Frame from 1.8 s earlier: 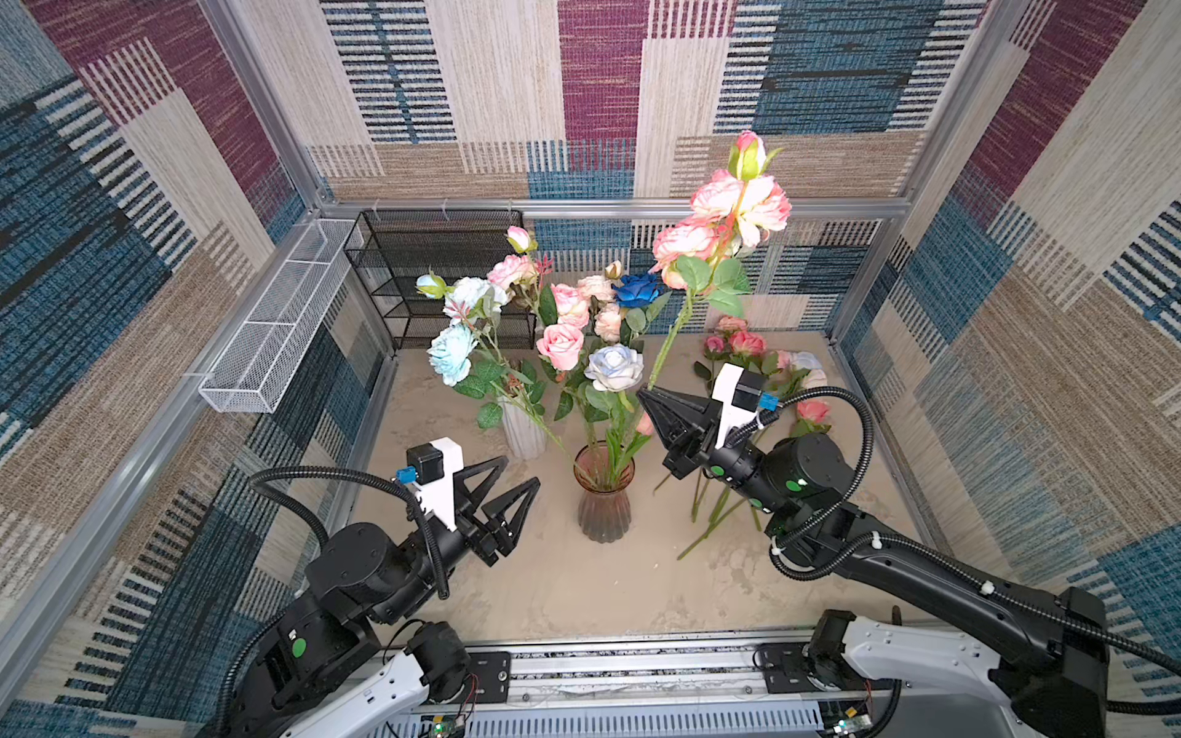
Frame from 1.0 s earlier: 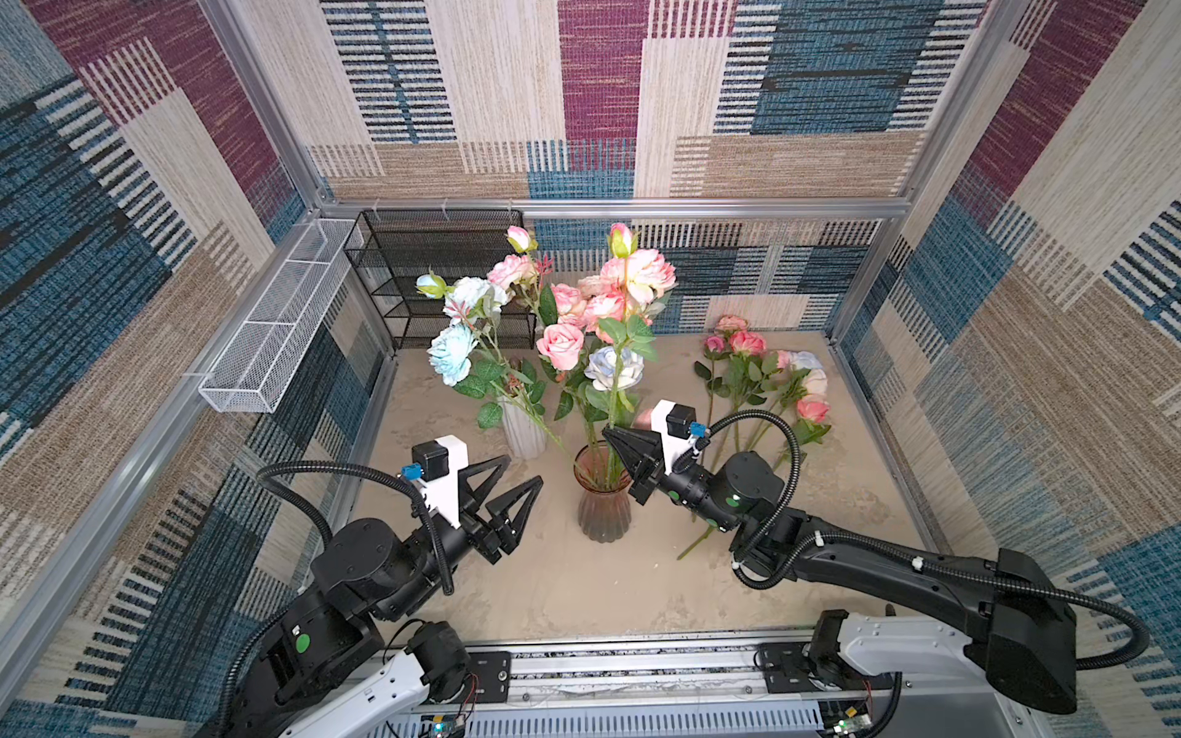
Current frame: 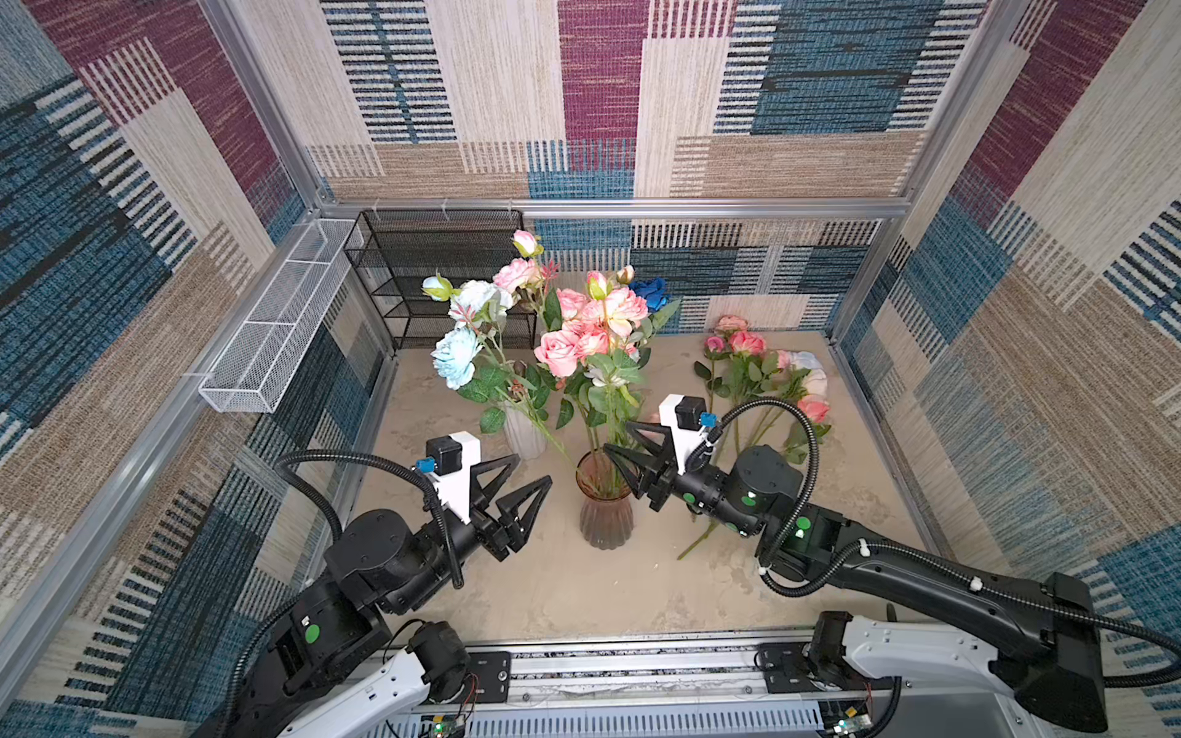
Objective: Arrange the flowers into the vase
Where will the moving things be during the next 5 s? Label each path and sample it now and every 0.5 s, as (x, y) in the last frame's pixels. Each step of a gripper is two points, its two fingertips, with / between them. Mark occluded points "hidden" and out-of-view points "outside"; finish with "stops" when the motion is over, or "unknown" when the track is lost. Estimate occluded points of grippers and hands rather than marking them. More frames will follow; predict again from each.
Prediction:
peach peony sprig: (609, 365) (609, 364) (611, 371) (613, 394) stops
light blue flower sprig: (491, 365) (491, 365) (491, 365) (492, 364) (490, 365) (489, 364) (495, 352) (511, 347) (486, 369) (477, 378) (478, 377)
robot's left gripper: (519, 458)/(550, 479) (518, 458)/(549, 479) (517, 459)/(548, 479) (522, 461)/(553, 481) (545, 450)/(568, 462) (536, 430)/(562, 437) (537, 425)/(548, 426) (567, 431)/(568, 431) (549, 440)/(563, 443) (528, 440)/(560, 454) (542, 480)/(558, 488)
robot's right gripper: (604, 447)/(624, 426) (598, 412)/(614, 402) (612, 412)/(614, 411) (609, 447)/(619, 440) (610, 454)/(630, 434) (631, 450)/(650, 428) (651, 445)/(670, 423) (653, 448)/(673, 426) (654, 453)/(676, 430) (657, 469)/(681, 449) (658, 470)/(681, 463)

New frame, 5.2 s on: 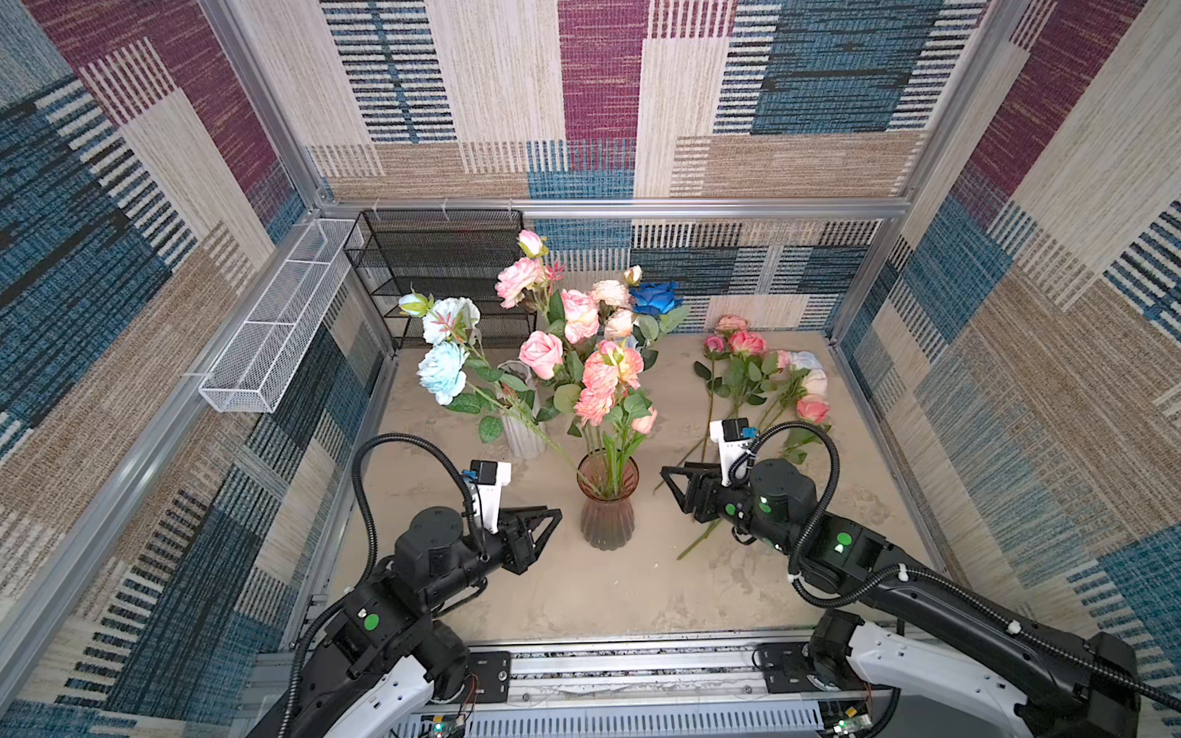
brown glass vase: (607, 500) (607, 500) (607, 500) (609, 499) (610, 491) (613, 491) (609, 480) (607, 454) (613, 419) stops
peach peony sprig: (613, 400) (613, 400) (613, 400) (610, 400) (612, 389) (614, 393) (629, 400) (653, 363) (648, 328) (637, 317) (632, 314)
light blue flower sprig: (478, 376) (478, 376) (485, 369) (480, 380) (487, 368) (489, 363) (500, 371) (498, 371) (513, 304) (528, 280) (510, 295)
bunch of pink, white and blue roses: (589, 352) (589, 352) (589, 352) (581, 352) (582, 342) (585, 343) (592, 347) (592, 321) (603, 286) (596, 279) (588, 276)
robot's left gripper: (546, 509)/(560, 513) (552, 494)/(569, 486) (568, 475)/(579, 470) (584, 469)/(588, 467) (586, 451)/(589, 450) (590, 453)/(592, 452) (592, 448)/(594, 447) (591, 419)/(594, 418) (598, 382)/(601, 381) stops
robot's right gripper: (662, 471)/(683, 467) (642, 467)/(661, 461) (627, 468)/(643, 463) (621, 463)/(628, 460) (622, 439)/(625, 438) (620, 456)/(633, 452) (630, 445)/(632, 445) (628, 417)/(631, 417) (632, 382)/(636, 381) (627, 372)/(631, 372) (625, 370)/(630, 370)

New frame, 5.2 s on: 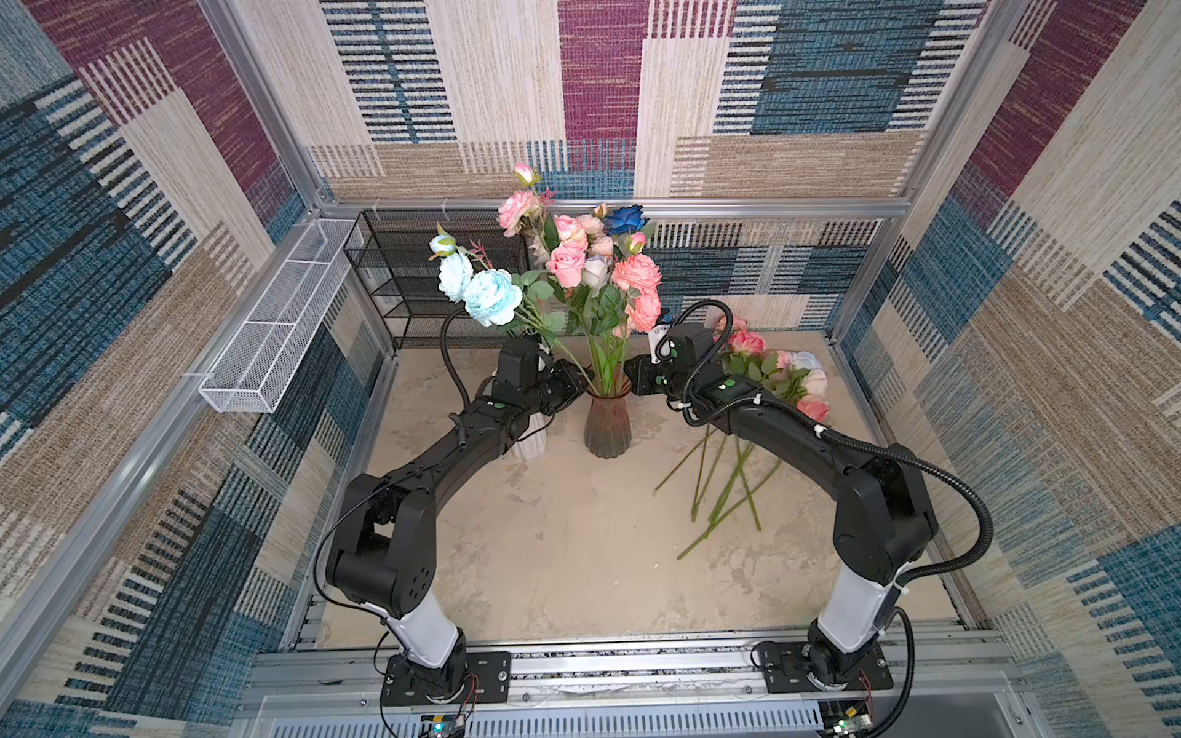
white ribbed vase: (524, 417) (524, 417) (524, 417) (520, 421) (520, 421) (520, 421) (520, 421) (519, 421) (519, 424) (533, 439) (580, 477)
light blue flower sprig: (504, 297) (506, 288) (519, 275) stops
robot's left gripper: (588, 378)/(595, 373) (587, 375)/(594, 369) (576, 370)/(584, 363) (572, 374)/(580, 366) (578, 384)/(585, 376) (555, 409)/(572, 398) (490, 414)/(539, 408) (482, 388)/(530, 383) (498, 383)/(530, 379) (501, 408)/(534, 405) (564, 442)/(598, 448)
robot's right gripper: (624, 367)/(629, 366) (627, 374)/(644, 373) (643, 375)/(667, 377) (658, 375)/(682, 378) (674, 375)/(698, 379) (683, 385)/(710, 390) stops

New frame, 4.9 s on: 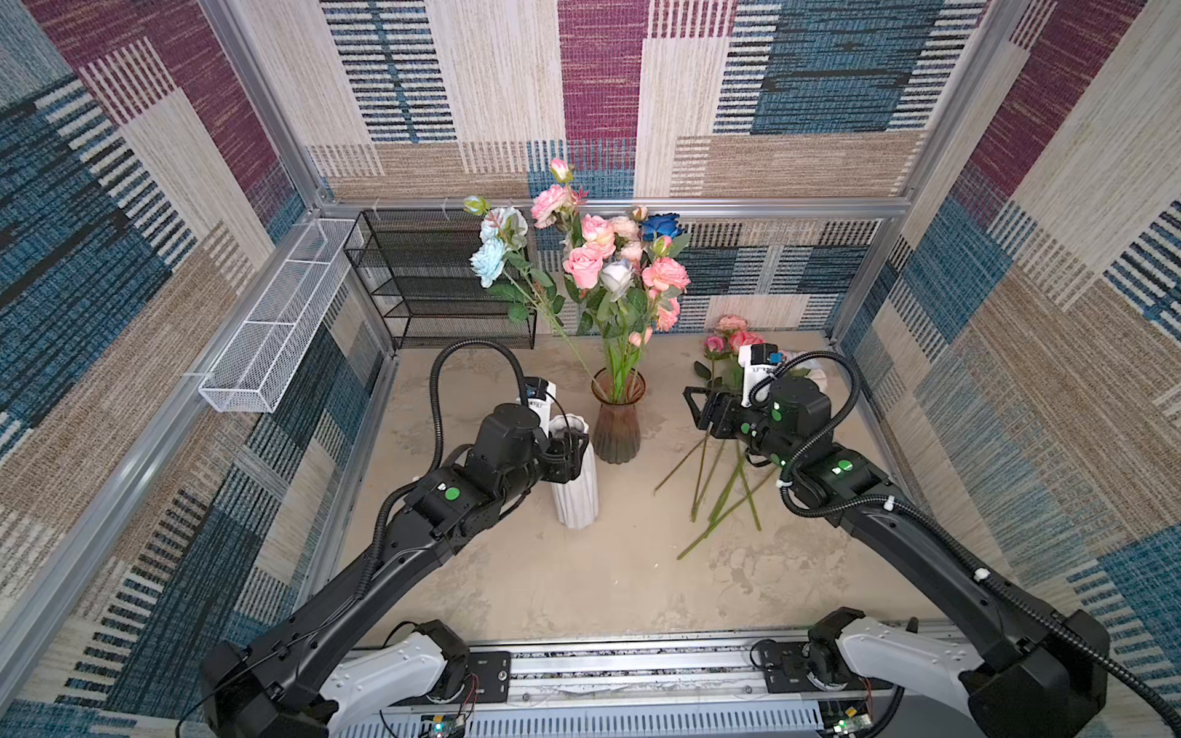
white ribbed vase: (572, 474) (603, 486) stops
pale pink rose: (736, 410) (736, 410) (736, 410) (736, 410) (735, 407) (739, 381) (757, 325) (701, 248) (625, 263) (592, 309) (590, 379)
robot's left gripper: (551, 433)/(585, 437) (586, 454)/(619, 463) (591, 425)/(636, 439) (545, 441)/(596, 456) (532, 442)/(583, 455) (533, 442)/(583, 455) (521, 441)/(573, 452) (504, 445)/(557, 454) stops
robot's right gripper: (685, 391)/(715, 394) (683, 398)/(718, 401) (678, 418)/(708, 422) (703, 433)/(719, 439) (713, 426)/(722, 431) (726, 421)/(728, 422) (737, 379)/(738, 379) (678, 347)/(679, 346) (618, 332)/(620, 330) (598, 374)/(600, 373) (597, 422)/(616, 404)

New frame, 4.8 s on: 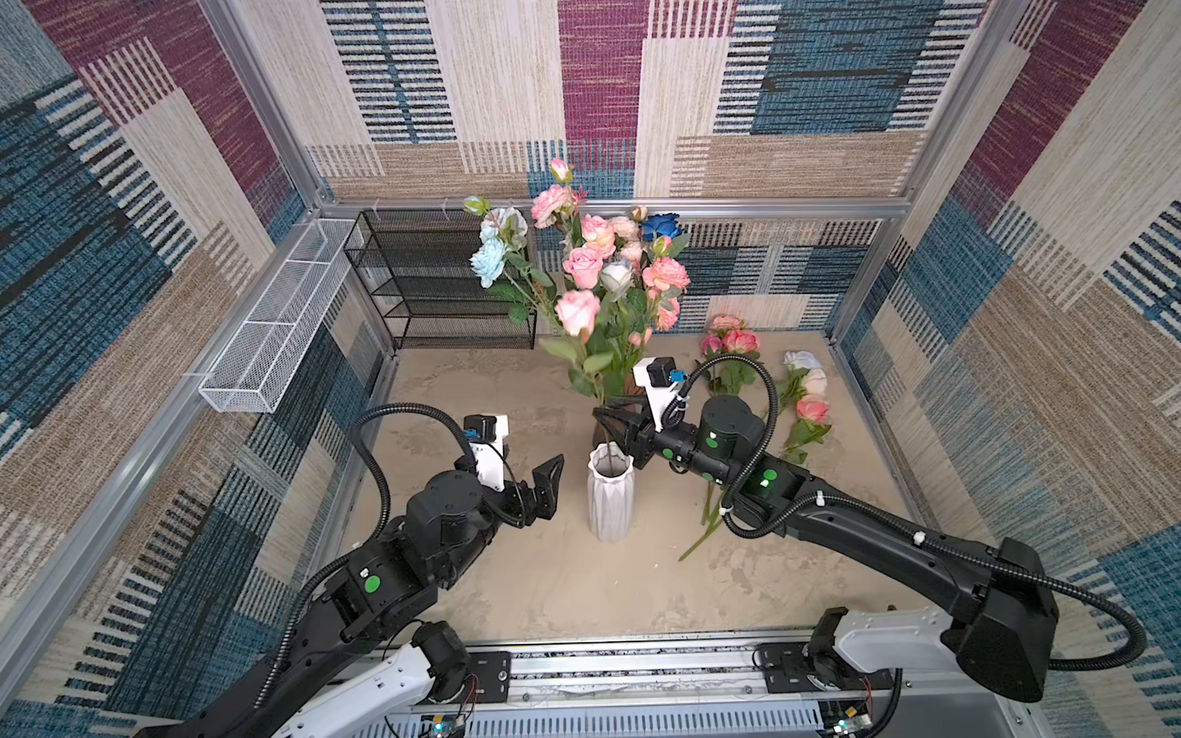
hot pink rose: (710, 406) (710, 406) (710, 406) (710, 406) (712, 404) (714, 383) (749, 334) (686, 274) (608, 252) (567, 327) (556, 390)
robot's right gripper: (594, 412)/(605, 401) (637, 417)/(661, 402) (703, 422)/(720, 427) (709, 405)/(722, 408) (716, 400)/(718, 400) (713, 379)/(715, 379) (746, 354)/(748, 354) (682, 321)/(684, 319) (610, 290)/(612, 287) (582, 362)/(583, 359) (589, 423)/(602, 395)

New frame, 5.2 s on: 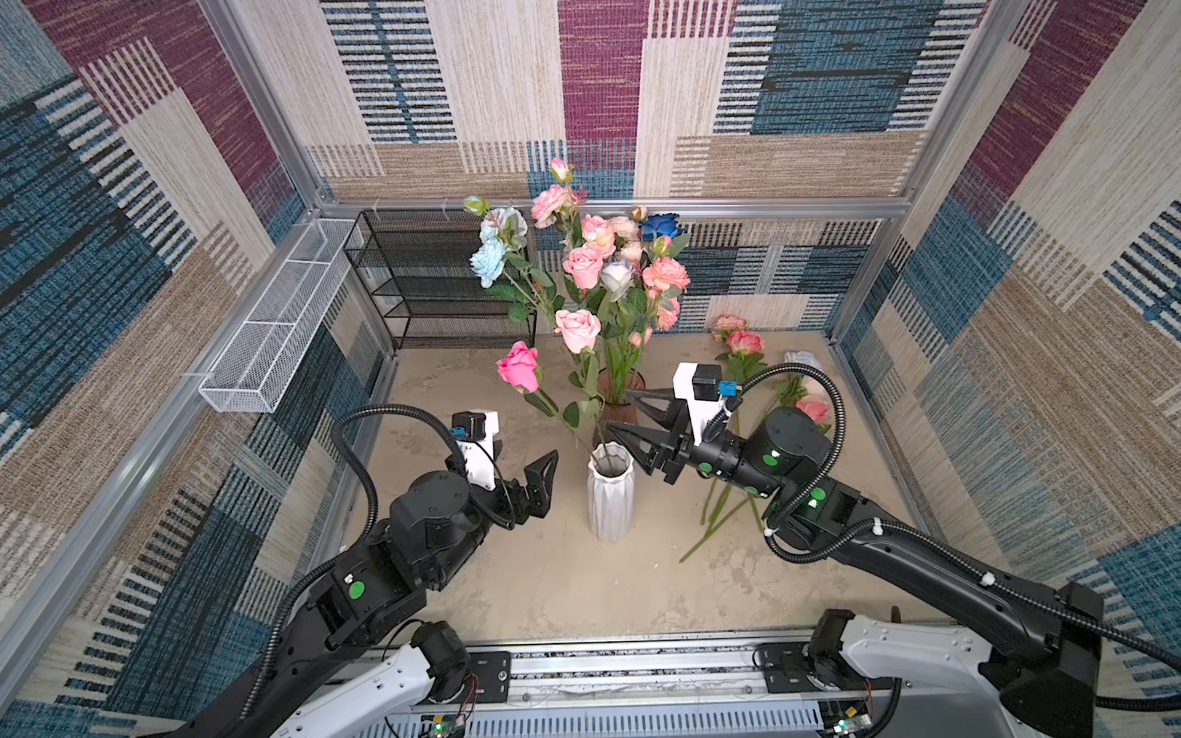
coral red rose: (744, 410) (744, 410) (744, 410) (745, 410) (759, 384) (770, 312) (721, 285) (626, 322) (610, 330) (584, 282) (568, 251)
robot's left gripper: (502, 444)/(556, 454) (500, 446)/(553, 457) (499, 450)/(552, 462) (498, 450)/(551, 462) (498, 448)/(551, 460) (496, 438)/(551, 456) (548, 420)/(583, 457) (615, 404)/(634, 430) (626, 400)/(629, 404) (594, 345)/(596, 347) (577, 334)/(580, 335)
robot's right gripper: (608, 423)/(624, 393) (703, 397)/(723, 403) (734, 410)/(746, 415) (738, 425)/(744, 427) (748, 402)/(750, 403) (758, 339)/(760, 340) (701, 358)/(702, 357) (634, 424)/(634, 422) (621, 432)/(621, 429) (650, 433)/(664, 401) (675, 431)/(691, 402)

